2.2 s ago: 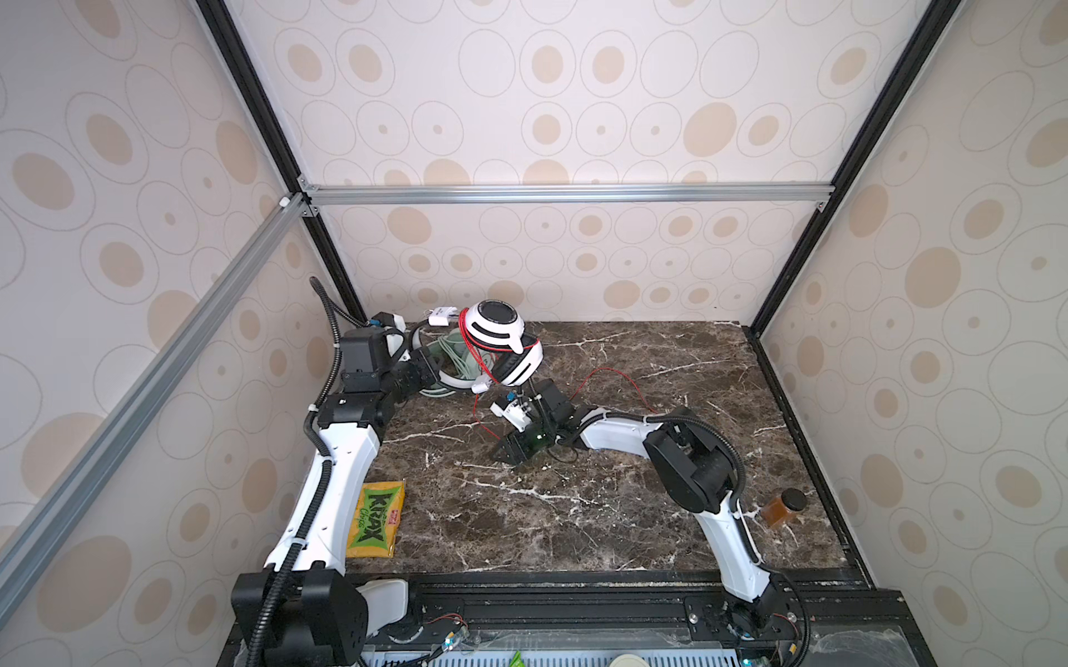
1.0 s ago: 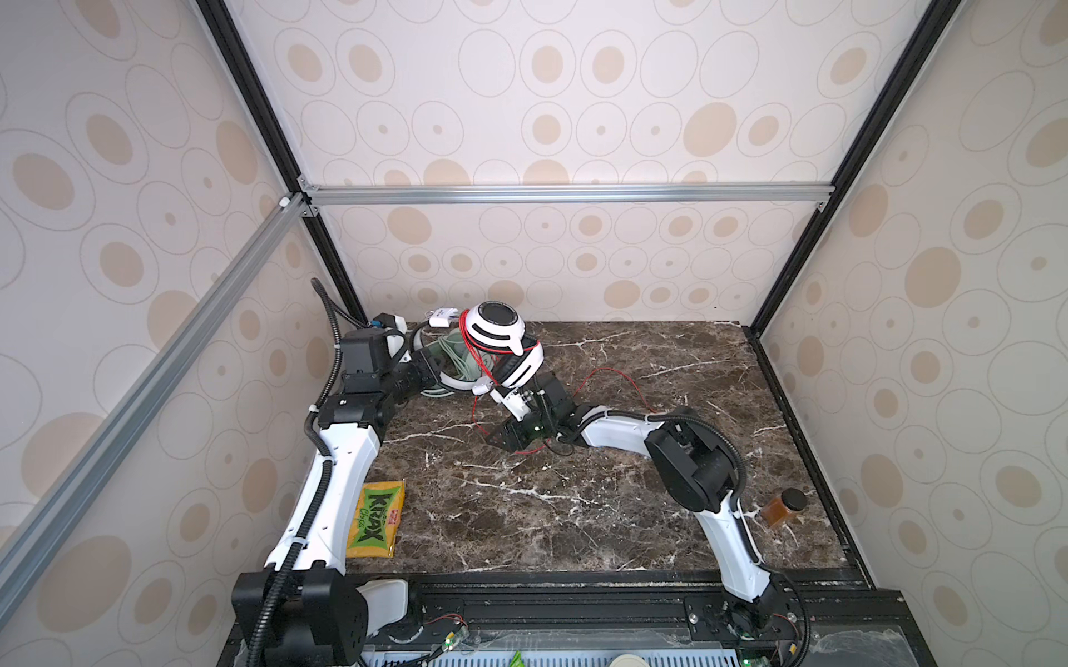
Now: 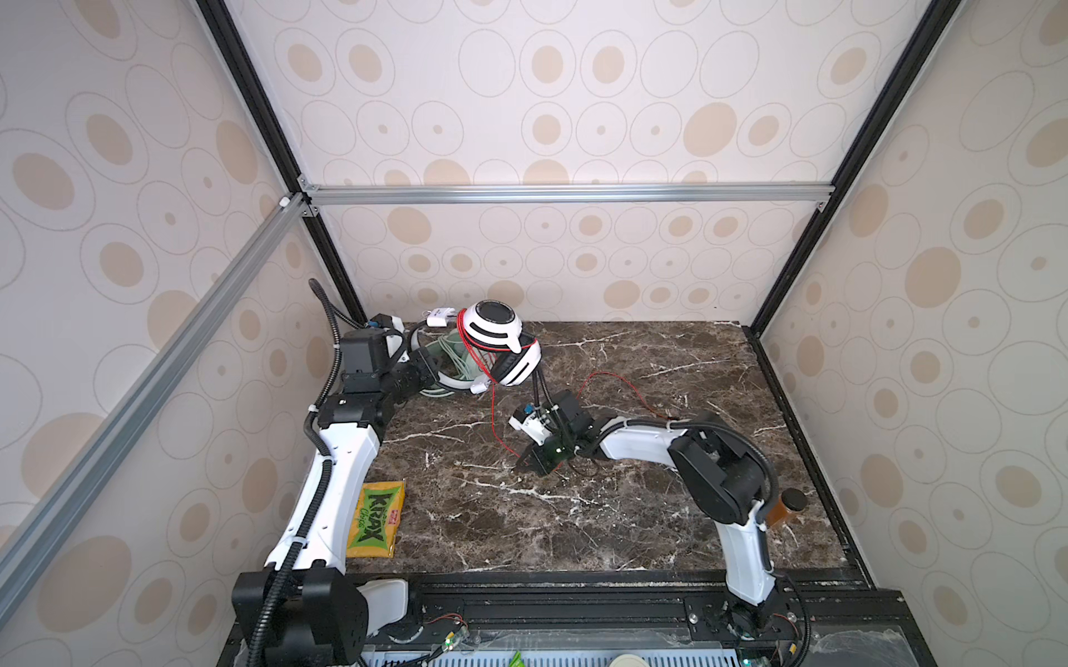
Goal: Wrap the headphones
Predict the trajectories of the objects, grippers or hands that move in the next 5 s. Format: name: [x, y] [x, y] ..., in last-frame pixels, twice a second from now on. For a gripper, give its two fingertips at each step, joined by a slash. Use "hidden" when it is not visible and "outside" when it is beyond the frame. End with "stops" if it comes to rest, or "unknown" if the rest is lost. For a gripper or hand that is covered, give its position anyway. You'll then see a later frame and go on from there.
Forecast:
white and black headphones with red cable: [487, 347] [483, 346] [478, 345] [526, 384] [551, 427] [566, 449] [574, 442] [573, 419] [561, 378] [556, 368] [557, 353]
robot's left gripper: [437, 360]/[439, 359] [424, 353]/[426, 352] [417, 366]/[419, 364] [455, 382]/[458, 382] [482, 406]/[484, 407] [501, 420]/[504, 421] [511, 415]/[514, 416] [510, 392]/[513, 393] [491, 369]/[494, 369] [487, 360]/[490, 359] [487, 346]/[490, 346]
robot's right gripper: [516, 464]/[517, 464] [551, 487]/[551, 486] [550, 493]/[551, 492] [565, 443]/[565, 443] [599, 385]/[599, 385] [597, 368]/[598, 367] [588, 371]/[589, 371] [566, 394]/[568, 391] [561, 407]/[566, 402] [576, 414]/[584, 407] [587, 421]/[596, 414]

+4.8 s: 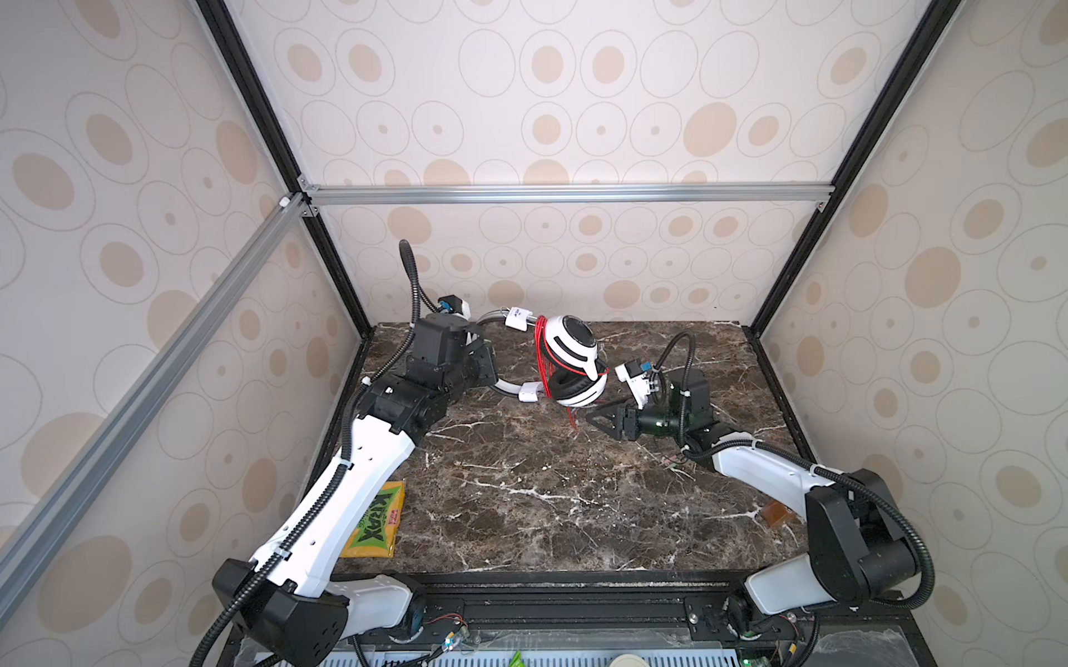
white and black headphones with red cable: [554, 359] [561, 345] [563, 334] [555, 328] [550, 324] [546, 322] [542, 319] [535, 314] [526, 309] stops
robot's left gripper: [485, 353]/[488, 353] [495, 340]/[498, 340] [497, 293]/[500, 292] [496, 300]/[498, 299] [487, 298]/[490, 298] [484, 298]/[486, 298] [479, 296]/[482, 296] [473, 294]/[476, 293] [466, 292]/[468, 291] [468, 294]/[471, 293] [474, 299]/[476, 299]
robot's right gripper: [587, 419]/[596, 410] [590, 426]/[601, 419] [591, 428]/[603, 418] [583, 434]/[595, 422] [622, 417]/[641, 420] [635, 410]/[658, 427] [638, 423]/[657, 437] [641, 417]/[643, 418] [552, 398]/[567, 390] [603, 402]/[621, 398] [590, 430]/[602, 425]

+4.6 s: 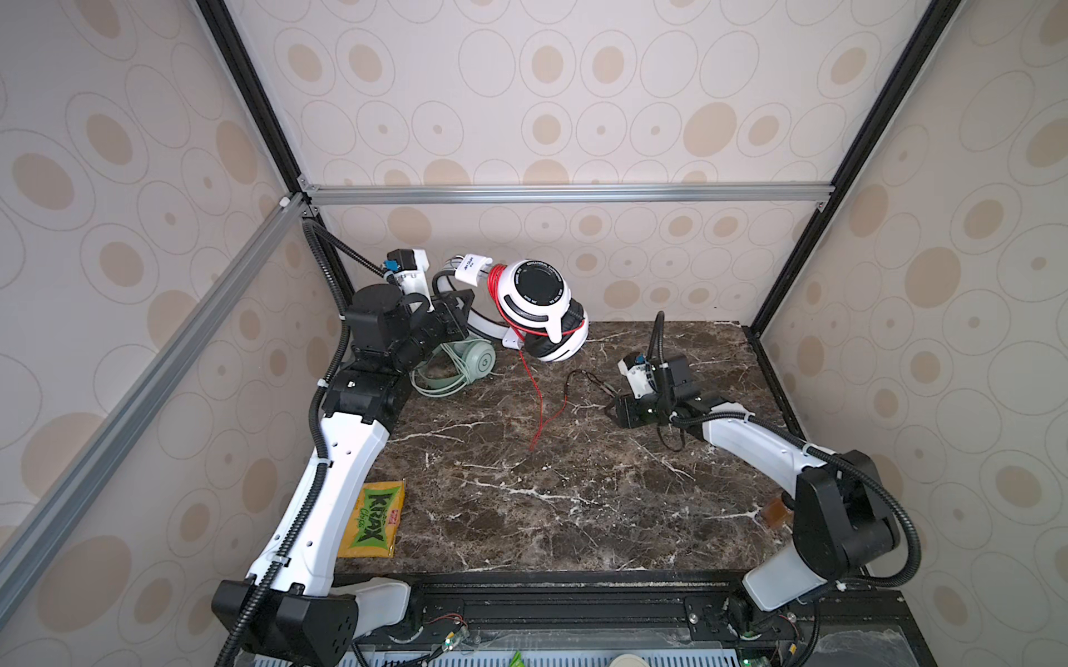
white and black headphones with red cable: [526, 308] [526, 309] [527, 310] [527, 310] [527, 310] [525, 309] [515, 311] [514, 321] [527, 330] [547, 339] [565, 349]
robot's left gripper: [469, 294]/[471, 293] [474, 299]/[476, 299] [474, 299]/[476, 299] [475, 299]/[477, 299] [476, 300]/[478, 299] [471, 302]/[473, 301] [453, 318]/[456, 316] [452, 335]/[454, 334] [467, 336]/[470, 335] [485, 339]/[488, 338] [502, 339]/[505, 339]
robot's right gripper: [605, 410]/[622, 405] [580, 422]/[591, 416] [539, 410]/[547, 402] [519, 415]/[527, 409] [514, 421]/[519, 417] [531, 445]/[531, 445] [554, 476]/[555, 475] [575, 486]/[575, 486] [579, 473]/[579, 472] [603, 428]/[603, 428] [599, 363]/[601, 360]

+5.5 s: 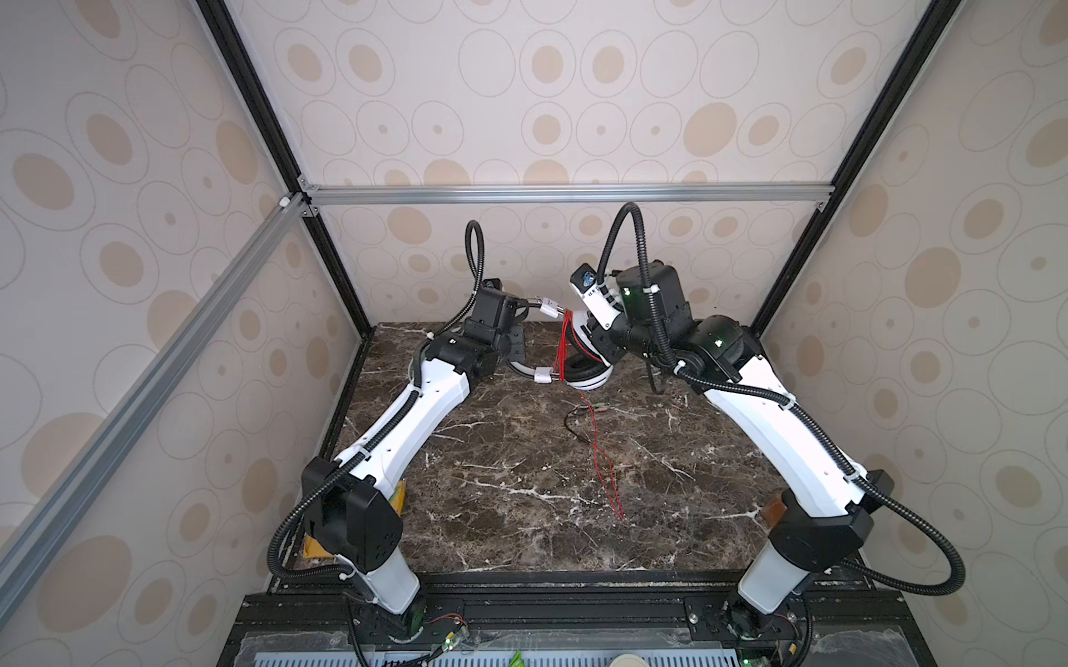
white and black headphones with red cable: [569, 349] [568, 349] [566, 349] [563, 349] [563, 339] [564, 332] [557, 333] [530, 334] [522, 339] [571, 378] [605, 404]
robot's left gripper: [506, 337]/[509, 337] [505, 336]/[508, 336] [503, 338]/[506, 338] [499, 338]/[502, 338] [497, 332]/[500, 332] [494, 320]/[497, 320] [489, 320]/[492, 320] [458, 337]/[461, 337] [453, 341]/[456, 341] [505, 345]/[508, 345] [548, 359]/[551, 360]
robot's right gripper: [588, 321]/[600, 310] [609, 357]/[621, 347] [639, 394]/[657, 386] [619, 439]/[636, 436] [620, 463]/[637, 464] [620, 469]/[630, 469] [636, 462]/[636, 462] [626, 480]/[627, 480] [625, 470]/[626, 470] [662, 364]/[662, 364] [657, 328]/[658, 328]

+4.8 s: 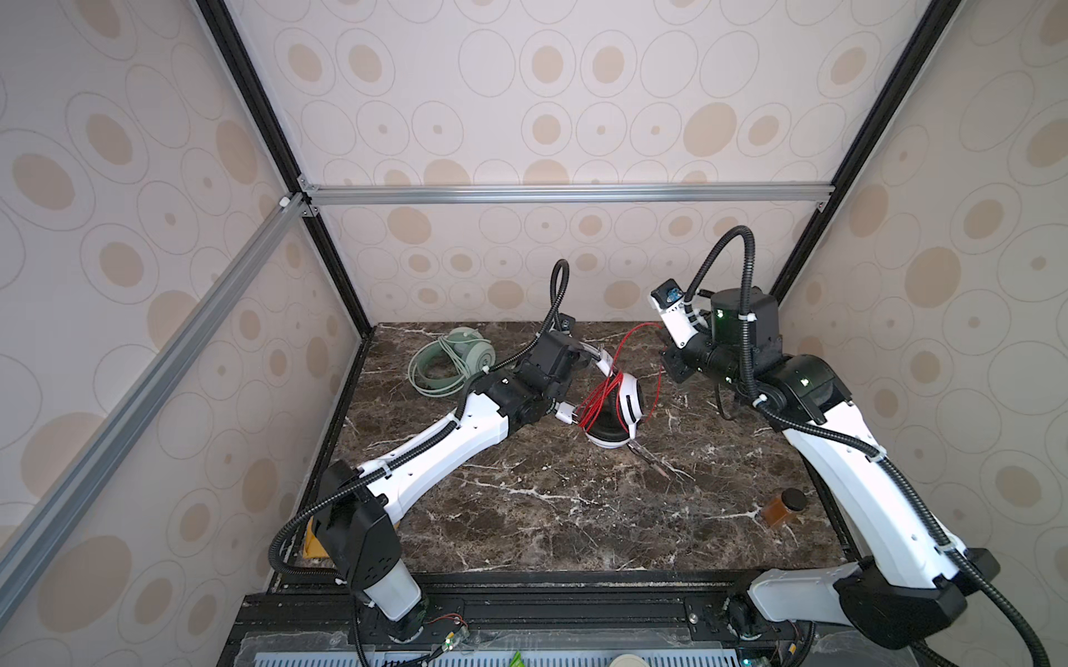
white and black headphones with red cable: [604, 404] [606, 404] [616, 397] [589, 368] [573, 343] [576, 324] [596, 312] [600, 322] [596, 328] stops
robot's left gripper: [543, 360]/[546, 361] [550, 359]/[553, 360] [554, 355]/[557, 356] [521, 333]/[524, 333] [502, 321]/[505, 321] [504, 313]/[507, 313] [523, 282]/[527, 282] [522, 298]/[525, 298] [522, 306]/[525, 306] stops
robot's right gripper: [658, 332]/[658, 332] [674, 320]/[674, 320] [650, 334]/[651, 334] [615, 367]/[624, 363] [628, 395]/[643, 389] [620, 413]/[634, 408] [603, 422]/[616, 414] [587, 432]/[599, 424] [584, 434]/[599, 425] [575, 419]/[588, 406] [569, 424]/[577, 407]

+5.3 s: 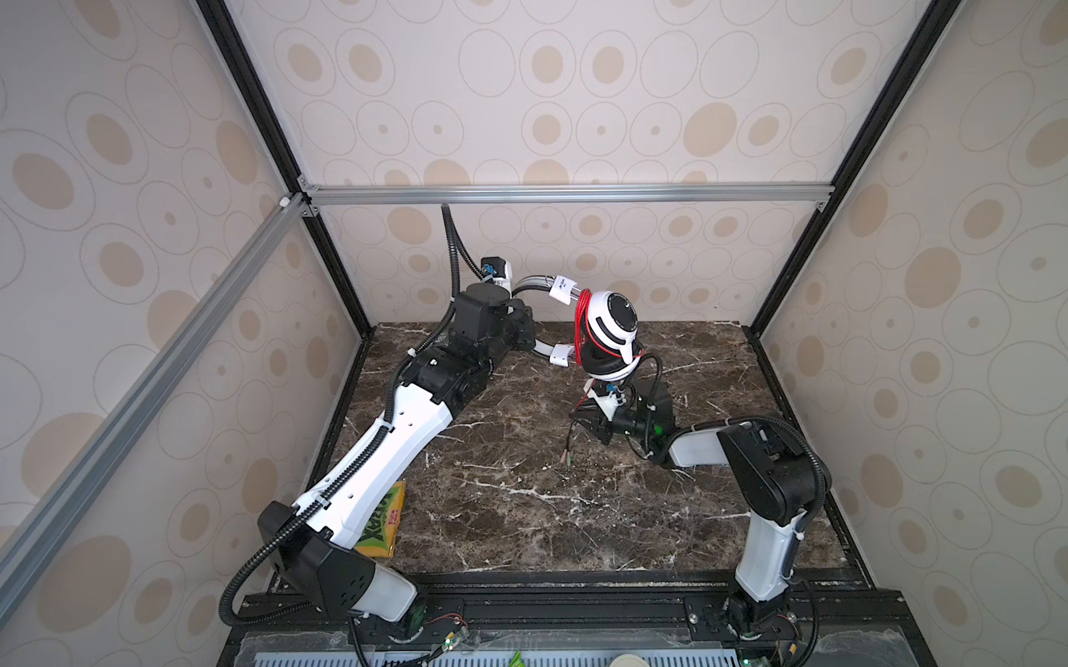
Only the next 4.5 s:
white and black headphones with red cable: [592, 330] [584, 325] [574, 308] [570, 353] [572, 400] [585, 431] [593, 428] [602, 415] [609, 402] [614, 384]
robot's left gripper: [520, 309]/[523, 309] [512, 306]/[515, 305] [500, 299]/[503, 298] [486, 328]/[489, 328] [509, 381]/[511, 382] [528, 399]/[531, 400] [533, 395]/[536, 396] [539, 372]/[542, 373] [546, 359]/[549, 360] [549, 347]/[552, 348]
robot's right gripper: [569, 415]/[573, 407] [571, 426]/[571, 425] [566, 457]/[566, 456] [596, 414]/[596, 414] [606, 390]/[606, 390] [604, 376]/[606, 373] [607, 394]/[618, 378] [605, 413]/[614, 396] [601, 422]/[610, 399] [598, 412]/[598, 411]

